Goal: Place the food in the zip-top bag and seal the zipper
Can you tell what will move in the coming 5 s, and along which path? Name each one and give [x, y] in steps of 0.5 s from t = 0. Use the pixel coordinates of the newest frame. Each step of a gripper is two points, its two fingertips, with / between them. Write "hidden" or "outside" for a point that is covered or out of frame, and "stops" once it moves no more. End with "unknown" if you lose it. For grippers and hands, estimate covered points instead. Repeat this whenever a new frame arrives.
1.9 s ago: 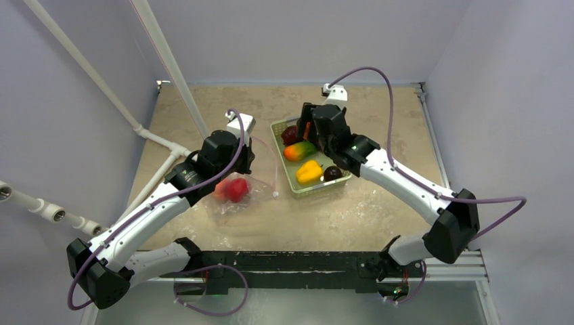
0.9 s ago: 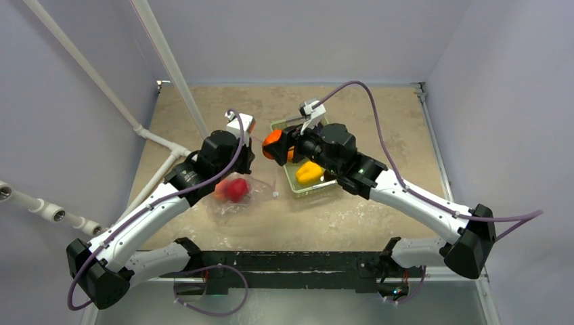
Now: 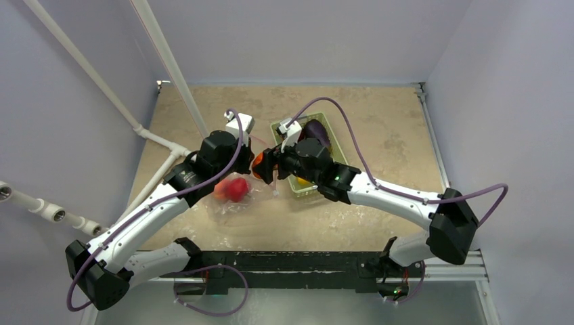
clear zip-top bag: [243, 179] [243, 179] [243, 179] [243, 179] [243, 179] [244, 173] [246, 163] [251, 164] [253, 158] [254, 164] [250, 168]
small orange pumpkin: [263, 165] [256, 177] [250, 185] [250, 185] [250, 185] [250, 185] [250, 185] [256, 186] [255, 178] [253, 182] [244, 187]
red tomato: [237, 189] [236, 189] [235, 189] [235, 189] [235, 189] [239, 184] [248, 176] [259, 169] [263, 157] [262, 167] [255, 174]
peach: [222, 189] [221, 190] [221, 190] [221, 190] [221, 190] [224, 188] [234, 183] [250, 176] [250, 162] [249, 166] [245, 169]
robot's left gripper: [254, 155]/[254, 155] [254, 155]/[254, 155] [254, 155]/[254, 155] [254, 155]/[254, 155] [253, 154]/[253, 154] [250, 154]/[250, 154] [228, 147]/[228, 147] [242, 179]/[242, 179] [232, 150]/[232, 150] [237, 160]/[237, 160] [228, 147]/[228, 147]
robot's right gripper: [255, 167]/[272, 156] [256, 161]/[278, 149] [275, 149]/[300, 143] [279, 155]/[300, 150] [269, 166]/[282, 162] [270, 155]/[270, 155] [265, 136]/[265, 136] [267, 167]/[267, 167] [273, 129]/[273, 129] [272, 152]/[272, 152] [266, 147]/[266, 147]

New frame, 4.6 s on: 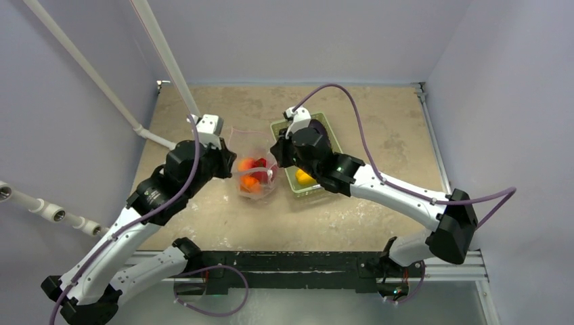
clear zip-top bag: [254, 165] [248, 168] [245, 173] [245, 177] stops
small orange pumpkin: [251, 183] [242, 188] [234, 190] stops
red tomato: [261, 170] [254, 175] [249, 177] stops
robot's right gripper: [272, 148]/[272, 148] [265, 149]/[265, 149] [263, 152]/[271, 150] [288, 126]/[306, 126] [298, 138]/[324, 138] [297, 151]/[323, 154] [300, 159]/[324, 166] [300, 163]/[324, 171] [293, 158]/[316, 165] [293, 157]/[314, 164] [294, 160]/[311, 164]

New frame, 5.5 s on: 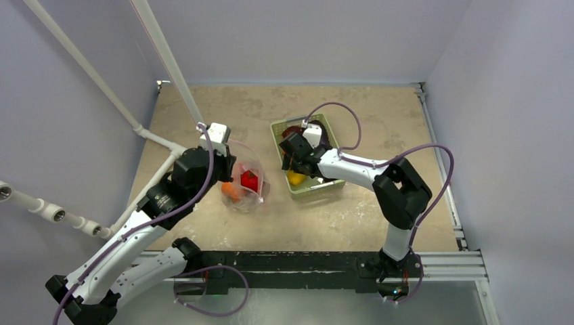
yellow bell pepper: [299, 174] [300, 172] [297, 156] [282, 130] [261, 143] [253, 158] [257, 161] [254, 187] [253, 196] stops
robot's right gripper: [290, 164]/[310, 168] [293, 165]/[310, 168] [294, 144]/[312, 147] [278, 118]/[296, 115] [253, 138]/[269, 129] [242, 157]/[258, 148] [251, 159]/[269, 150] [238, 165]/[264, 152] [252, 150]/[279, 143] [285, 137]/[312, 138] [305, 155]/[330, 157]

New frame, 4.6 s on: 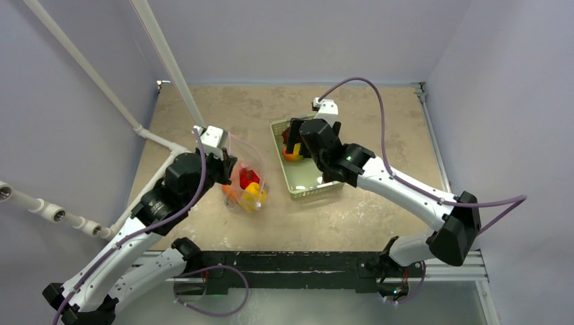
dark mangosteen with green top: [331, 175] [331, 175] [330, 175] [330, 177] [322, 165] hidden [287, 134] [264, 140] [246, 151] [243, 163] [242, 173]
robot's right gripper: [290, 138]/[316, 140] [306, 159]/[331, 162] [315, 170]/[339, 173] [320, 175]/[340, 177] [319, 170]/[336, 172] [307, 144]/[325, 146] [279, 129]/[298, 127] [256, 135]/[272, 124] [235, 160]/[250, 147] [234, 169]/[249, 157] [235, 170]/[258, 155]

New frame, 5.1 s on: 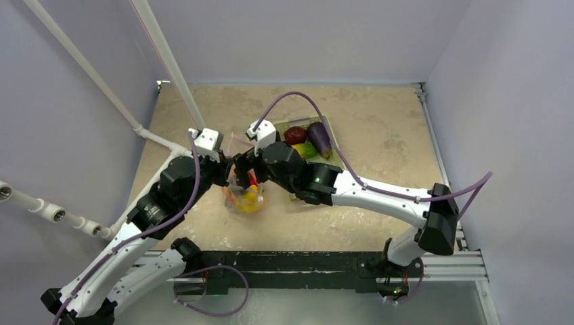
dark red apple: [295, 136] hidden [295, 136] [295, 136] [295, 136] [294, 136] [292, 138] [291, 139] [291, 138] [291, 133] [288, 120]
robot's right gripper: [236, 169]/[259, 154] [261, 133]/[289, 128] [286, 120]/[312, 122] [284, 128]/[308, 131] [284, 126]/[307, 131] [285, 125]/[306, 132] [284, 126]/[304, 133] [283, 125]/[301, 132] [284, 129]/[301, 134] [287, 120]/[304, 126] [282, 108]/[301, 113]

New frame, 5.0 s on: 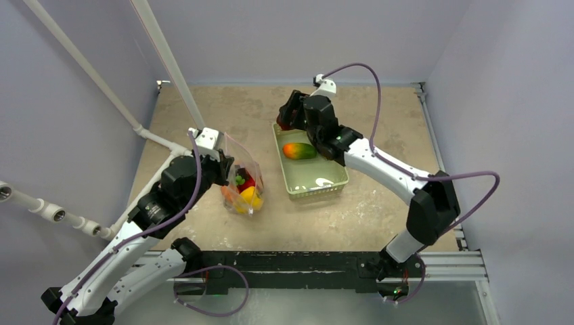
clear zip-top bag: [242, 176] [242, 176] [242, 180] [241, 181] [241, 181] [239, 183] [241, 185] [250, 172] [248, 175] [240, 182] [237, 187]
small orange pumpkin: [233, 194] [233, 194] [235, 197] [234, 198] [234, 199] [231, 199] [233, 200] [248, 193] [244, 195] [232, 208] [227, 212]
red tomato: [247, 182] [247, 182] [244, 187] [244, 189] [243, 190] hidden [250, 191] [259, 172] [257, 177] [244, 187] hidden
peach: hidden hidden hidden hidden hidden hidden hidden [237, 168] [234, 171] hidden [214, 195]
yellow bell pepper: [249, 199] [249, 199] [247, 203] [245, 205] [245, 205] [239, 207] [241, 208] [260, 187] [257, 190] [249, 199] [249, 204]
dark red apple: [288, 120] [285, 119] [264, 140] [246, 163] [245, 167] [239, 179] [236, 187] [240, 180] [238, 184] [230, 191] [234, 194]
robot's left gripper: [233, 157]/[233, 157] [232, 157]/[232, 157] [231, 159]/[231, 159] [231, 159]/[231, 159] [231, 159]/[231, 159] [225, 159]/[225, 159] [226, 158]/[226, 158] [228, 157]/[228, 157] [225, 157]/[225, 157] [221, 158]/[221, 158] [230, 158]/[230, 158]
robot's right gripper: [282, 109]/[301, 113] [275, 114]/[294, 109] [252, 141]/[269, 126] [233, 169]/[249, 152] [232, 172]/[249, 155] [235, 168]/[259, 150] [252, 149]/[279, 138] [274, 127]/[301, 125] [275, 132]/[282, 130] [268, 141]/[268, 141] [271, 146]/[275, 145]

